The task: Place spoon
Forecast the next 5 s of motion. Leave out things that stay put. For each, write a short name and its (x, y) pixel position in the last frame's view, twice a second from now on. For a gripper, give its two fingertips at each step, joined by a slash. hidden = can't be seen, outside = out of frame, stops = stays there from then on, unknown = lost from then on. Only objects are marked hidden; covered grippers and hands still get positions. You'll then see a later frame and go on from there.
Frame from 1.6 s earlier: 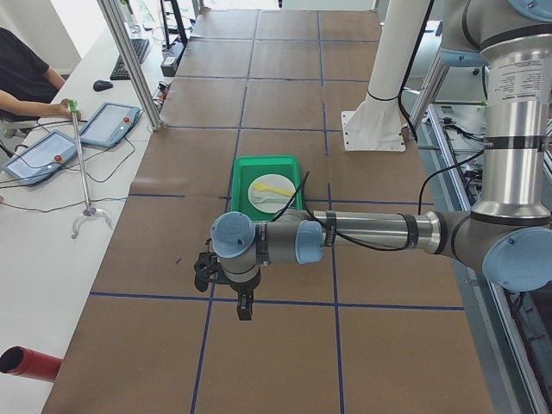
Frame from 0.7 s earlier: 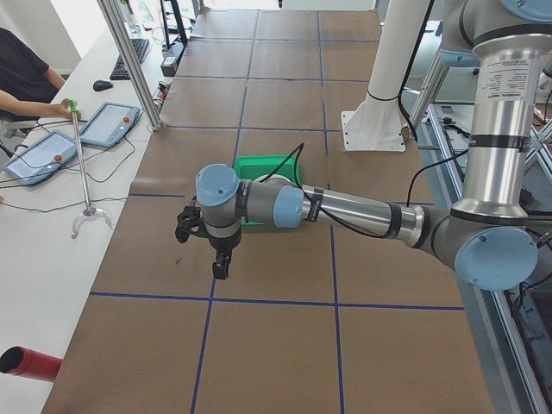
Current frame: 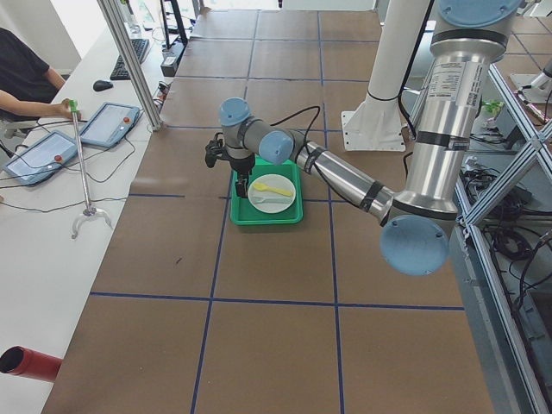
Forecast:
yellow plastic spoon: (272, 189) (272, 189) (272, 189) (272, 189) (272, 189) (272, 189) (272, 189) (272, 189) (272, 188) (266, 179) (261, 169)
robot's left gripper: (245, 197)/(249, 175) (258, 188)/(261, 169) (266, 191)/(269, 174) (268, 192)/(270, 179) (268, 193)/(270, 181) (268, 195)/(270, 182) (269, 195)/(271, 183) (271, 195)/(273, 183) (272, 191)/(273, 188) (273, 187)/(274, 185) (262, 174)/(263, 171)

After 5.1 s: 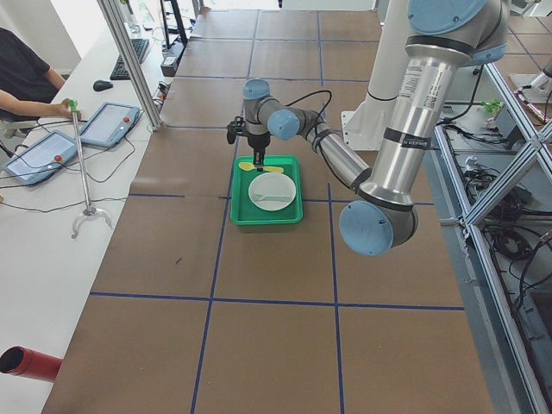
yellow plastic spoon: (260, 167) (263, 162) (266, 157) (268, 163) (268, 168) stops
robot's left gripper: (261, 171)/(261, 169) (260, 157)/(261, 155) (267, 159)/(267, 156) (270, 168)/(270, 165) (269, 172)/(269, 167) (267, 172)/(268, 156) (257, 153)/(259, 136) (231, 150)/(239, 132) (211, 202)/(225, 182) (226, 271)/(237, 244) (248, 299)/(253, 269)

